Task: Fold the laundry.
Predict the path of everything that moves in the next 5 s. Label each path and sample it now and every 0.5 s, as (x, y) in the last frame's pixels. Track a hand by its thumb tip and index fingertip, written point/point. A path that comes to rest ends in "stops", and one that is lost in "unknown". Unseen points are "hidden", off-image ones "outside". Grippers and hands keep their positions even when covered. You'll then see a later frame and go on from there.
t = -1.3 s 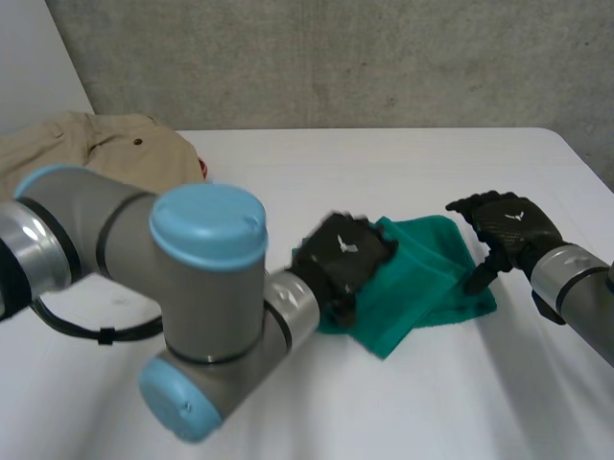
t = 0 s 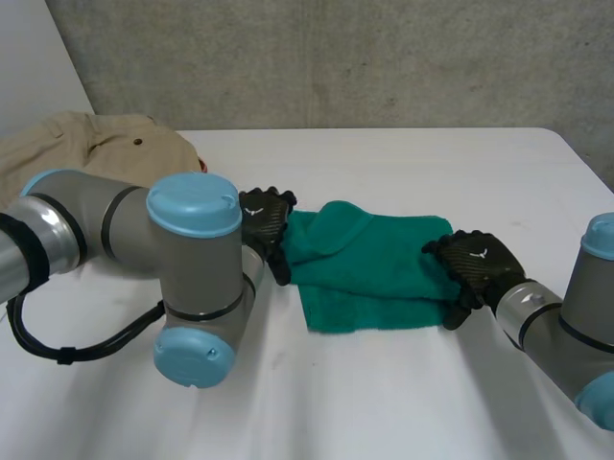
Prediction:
green towel: (369, 269) (367, 268) (359, 266) (380, 272) (400, 274) (420, 277) (420, 282) stops
left black robot hand: (284, 281)/(293, 202) (311, 271)/(335, 201) (255, 241)/(271, 174) (285, 275)/(312, 218) (279, 275)/(307, 214) (274, 274)/(301, 209) (273, 266)/(302, 188) (302, 264)/(334, 173) (406, 289)/(442, 204) (383, 315)/(411, 231) (372, 313)/(439, 200)
right black robot hand: (449, 325)/(424, 249) (451, 304)/(429, 253) (460, 305)/(440, 259) (477, 301)/(465, 260) (499, 297)/(484, 253) (520, 294)/(504, 247) (470, 301)/(441, 252) (431, 298)/(395, 241) (492, 265)/(470, 187) (469, 313)/(435, 244) (480, 322)/(460, 246)

